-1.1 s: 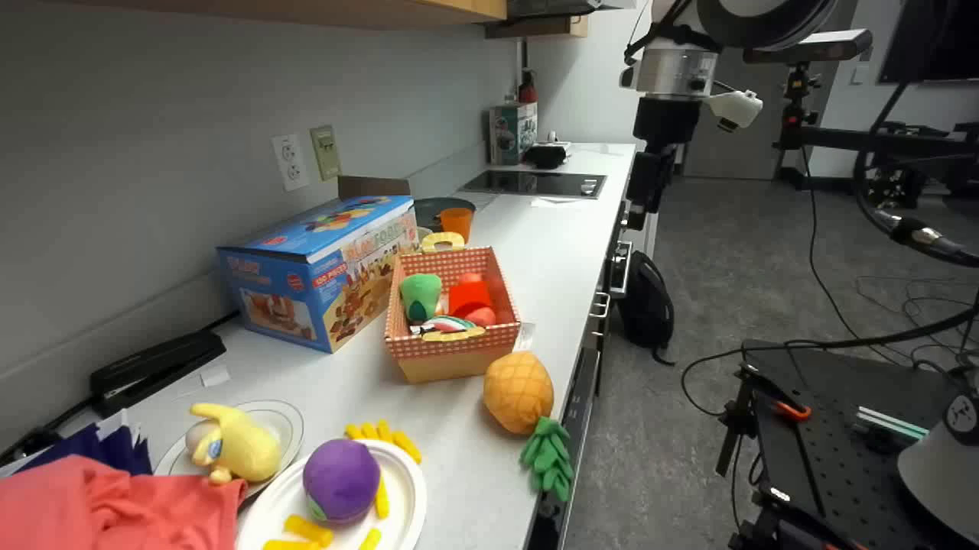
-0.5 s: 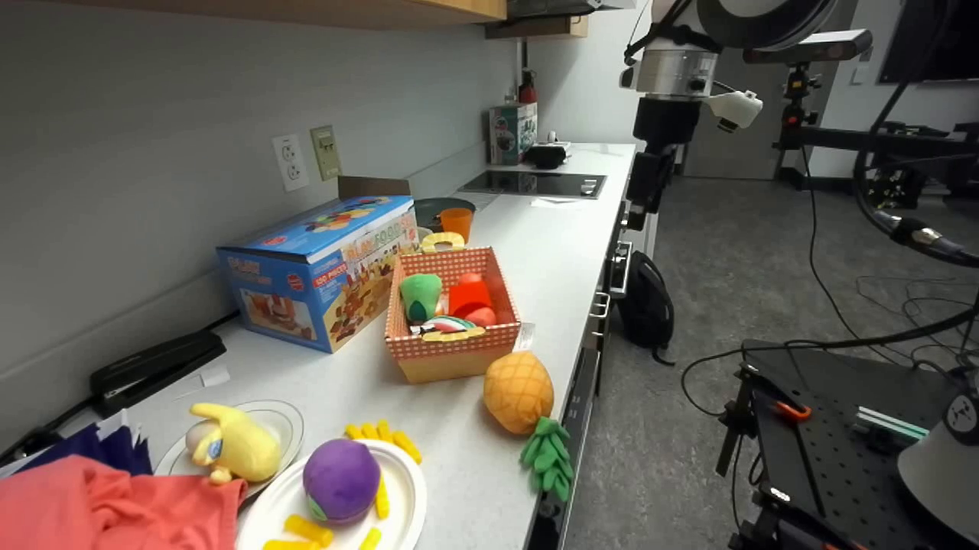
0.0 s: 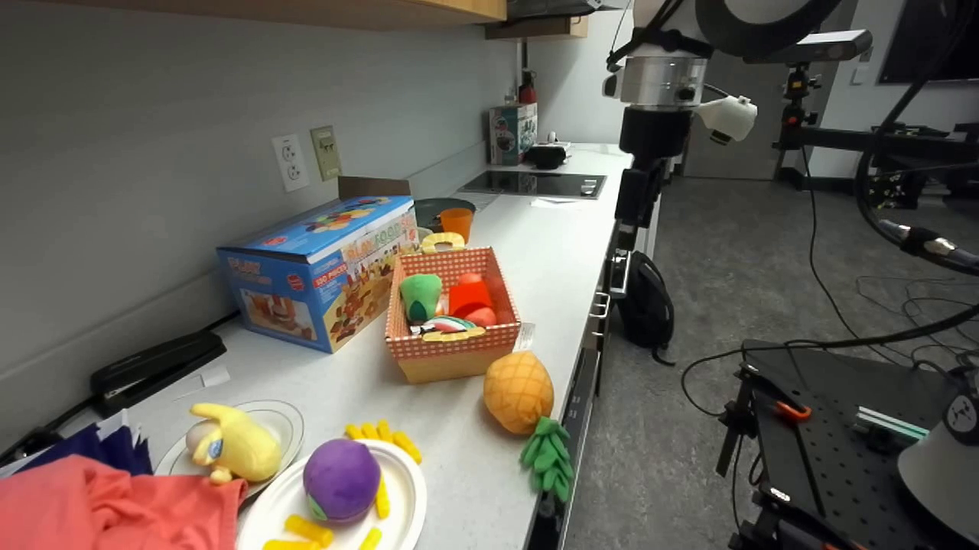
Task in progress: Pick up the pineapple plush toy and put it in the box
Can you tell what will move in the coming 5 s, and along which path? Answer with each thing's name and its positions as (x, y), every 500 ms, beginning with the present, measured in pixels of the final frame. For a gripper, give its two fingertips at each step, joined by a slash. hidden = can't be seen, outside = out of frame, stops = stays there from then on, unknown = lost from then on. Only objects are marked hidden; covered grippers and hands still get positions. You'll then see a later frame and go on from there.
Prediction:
pineapple plush toy: (528, 416) (527, 416) (520, 416) (513, 427) (512, 431) (512, 434) (514, 410) (518, 372) (491, 293) (451, 250) (456, 279)
gripper: (640, 225)/(625, 246) (600, 292)/(586, 322) (557, 334)/(536, 368) (554, 345)/(531, 378) (538, 366)/(511, 397) (513, 386)/(487, 420) (495, 416)/(474, 455) (500, 390)/(494, 409) (467, 286)/(464, 294) (431, 249)/(428, 258) (443, 277)/(439, 285)

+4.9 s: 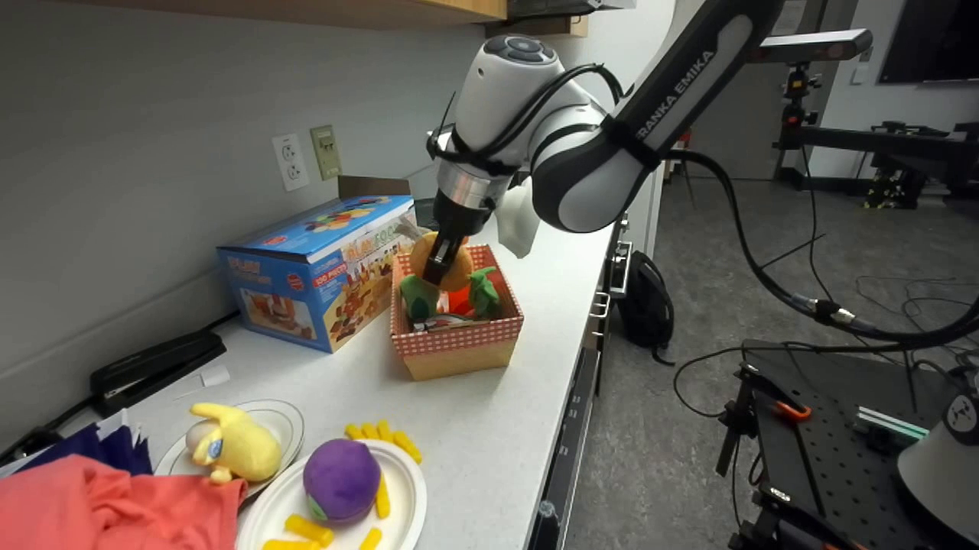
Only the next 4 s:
pineapple plush toy: (451, 272) (464, 291) stops
gripper: (437, 271)/(433, 278) (455, 291)/(446, 304) (467, 280)/(446, 310) (466, 238)/(443, 270) (455, 194)/(430, 228) (450, 185)/(424, 219) stops

